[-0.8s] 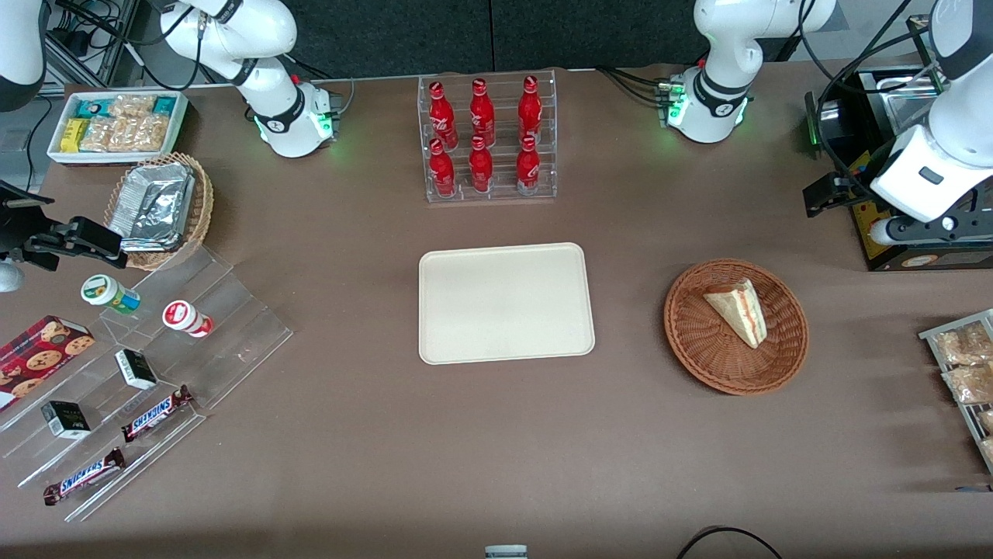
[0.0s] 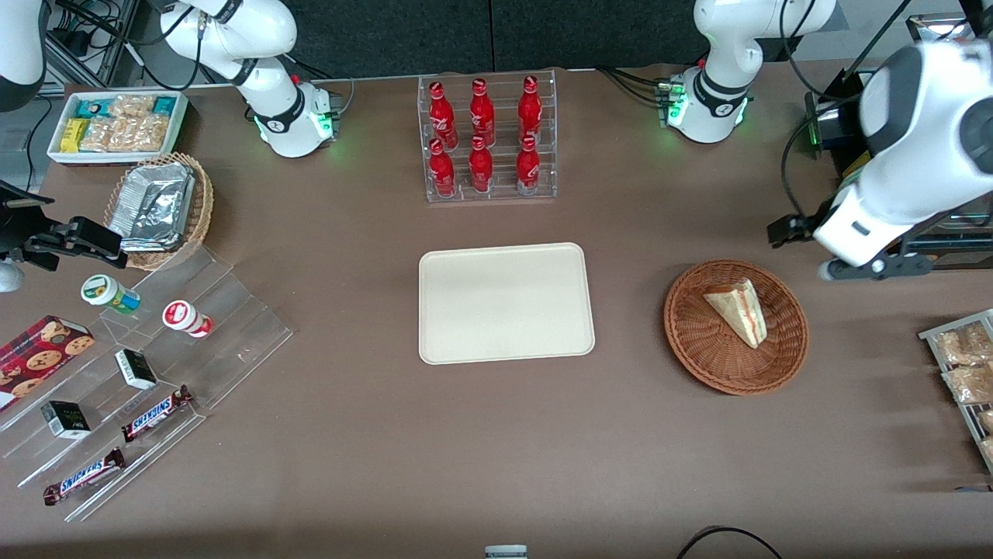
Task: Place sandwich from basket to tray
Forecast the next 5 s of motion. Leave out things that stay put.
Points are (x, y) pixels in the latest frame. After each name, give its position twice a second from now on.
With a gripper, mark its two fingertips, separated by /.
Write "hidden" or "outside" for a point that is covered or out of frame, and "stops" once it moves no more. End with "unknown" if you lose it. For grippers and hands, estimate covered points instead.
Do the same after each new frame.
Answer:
wedge sandwich: (740, 311) (740, 311) (740, 311) (740, 311) (740, 311) (744, 312) (706, 312) (653, 312) (582, 311) (530, 308) (506, 304)
gripper: (775, 244)/(831, 240) (751, 275)/(798, 265) (734, 304)/(772, 285) (729, 310)/(763, 288) (726, 307)/(751, 287) (734, 302)/(744, 294) (732, 300)/(739, 295) (655, 290)/(663, 287) (576, 289)/(585, 288) (523, 290)/(532, 290) (504, 286)/(512, 286)

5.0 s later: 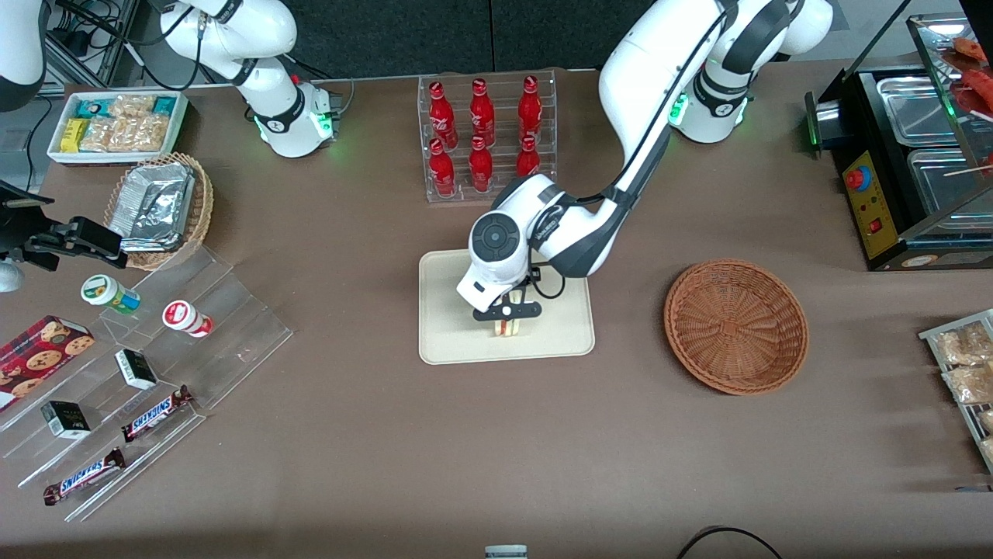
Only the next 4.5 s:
gripper: (505, 287)/(512, 286) (503, 285)/(510, 284) (493, 286)/(520, 283) (484, 290)/(524, 286) (493, 299)/(534, 294) (544, 322)/(590, 313) (614, 335)/(664, 327) (690, 332)/(740, 327) (744, 295)/(796, 292) (789, 240)/(846, 238)

